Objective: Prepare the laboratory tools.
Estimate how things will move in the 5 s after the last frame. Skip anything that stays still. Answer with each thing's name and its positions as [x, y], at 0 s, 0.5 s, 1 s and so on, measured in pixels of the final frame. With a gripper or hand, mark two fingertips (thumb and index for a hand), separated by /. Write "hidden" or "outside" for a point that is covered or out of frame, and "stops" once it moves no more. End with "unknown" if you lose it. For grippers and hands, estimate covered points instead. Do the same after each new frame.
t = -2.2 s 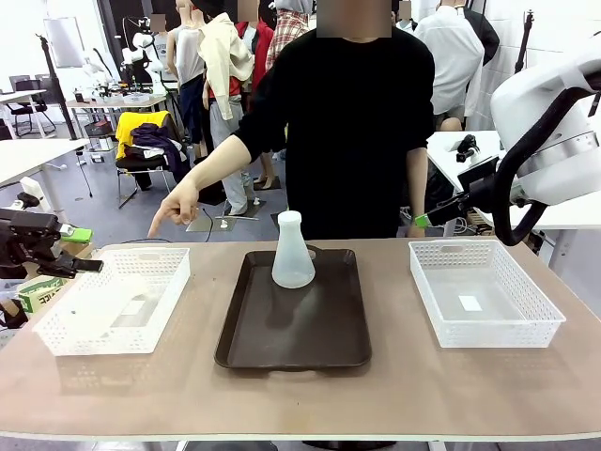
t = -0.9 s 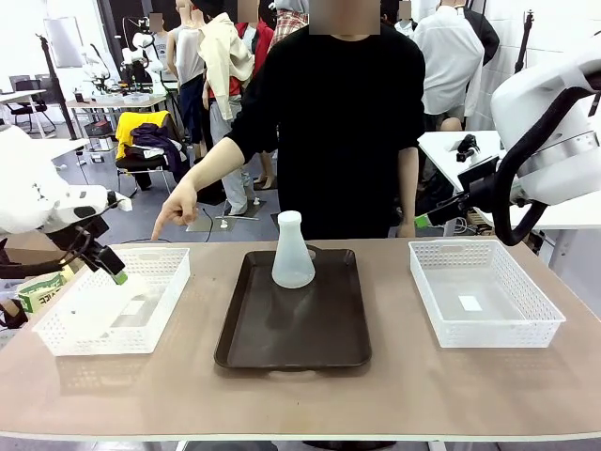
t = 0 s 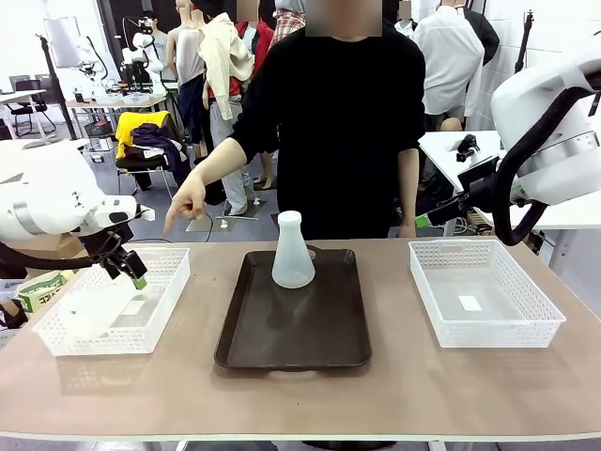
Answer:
translucent plastic conical flask: [100, 308] [99, 307] [97, 306] [96, 304] [96, 304] [96, 304] [98, 303] [106, 295] [97, 271] [88, 247] [79, 224]
hand on the left: [192, 217]/[165, 234] [279, 212]/[270, 226] [278, 231]/[271, 243] [277, 245]/[271, 256] [277, 245]/[271, 256] [277, 245]/[271, 256] [277, 245]/[271, 256] [277, 245]/[271, 256] [282, 243]/[276, 254] [287, 241]/[281, 252] [292, 240]/[286, 251]
hand on the right: [399, 241]/[404, 253] [395, 241]/[401, 254] [395, 240]/[400, 253] [394, 240]/[399, 252] [393, 240]/[398, 252] [393, 239]/[398, 252] [394, 239]/[398, 251] [394, 239]/[399, 251] [382, 211]/[387, 221] [370, 184]/[374, 192] [358, 156]/[362, 163]
robot's left gripper: [141, 288]/[117, 278] [144, 293]/[121, 283] [142, 294]/[127, 287] [142, 294]/[128, 288] [143, 294]/[129, 288] [143, 294]/[129, 288] [143, 294]/[129, 288] [153, 280]/[140, 273] [150, 258]/[135, 250] [145, 223]/[130, 215] [130, 195]/[120, 186]

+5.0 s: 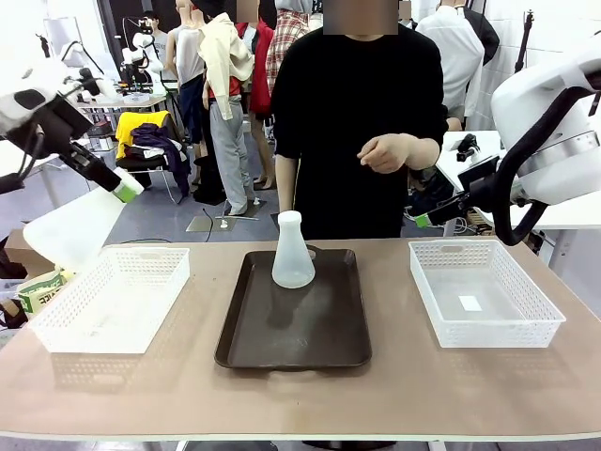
translucent plastic conical flask: [79, 224] [84, 222] [101, 218] [145, 222] [196, 240] [248, 258] [262, 266] [266, 274] [273, 283] [280, 290] [282, 292]
hand on the left: [292, 240]/[286, 251] [294, 240]/[288, 251] [292, 240]/[286, 251] [286, 240]/[281, 251] [284, 240]/[278, 251] [281, 240]/[275, 252] stops
hand on the right: [358, 156]/[362, 163] [347, 188]/[350, 211] [341, 207]/[344, 240] [341, 209]/[343, 241] [340, 209]/[342, 241] [340, 209]/[341, 241] [340, 212]/[342, 245] [341, 215]/[343, 249] [342, 215]/[344, 249] [346, 208]/[345, 240] [356, 204]/[355, 225]
robot's left gripper: [130, 195]/[120, 186] [134, 192]/[125, 184] [138, 192]/[129, 183] [221, 195]/[221, 180] [258, 245]/[265, 224] [269, 242]/[276, 222] [273, 242]/[279, 226] [273, 248]/[278, 231] [282, 268]/[288, 249] [288, 274]/[292, 256] [287, 277]/[292, 256]

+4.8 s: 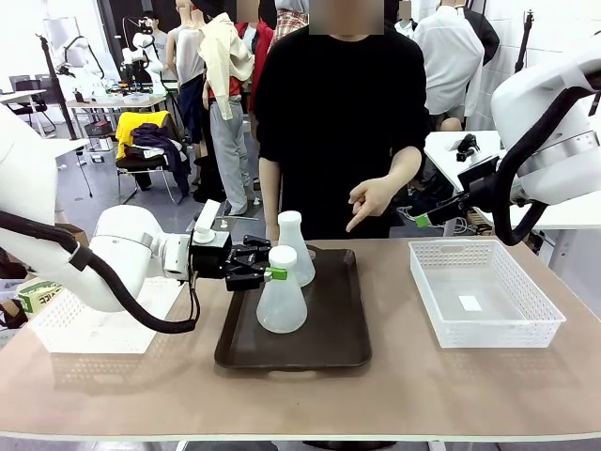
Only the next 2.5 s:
hand on the right: [350, 201]/[347, 230] [363, 209]/[367, 218] [375, 222]/[378, 232] [386, 236]/[390, 247] [388, 242]/[391, 253] [382, 243]/[386, 254]
robot's left gripper: [289, 275]/[293, 257] [282, 281]/[288, 252] [276, 279]/[281, 252] stops

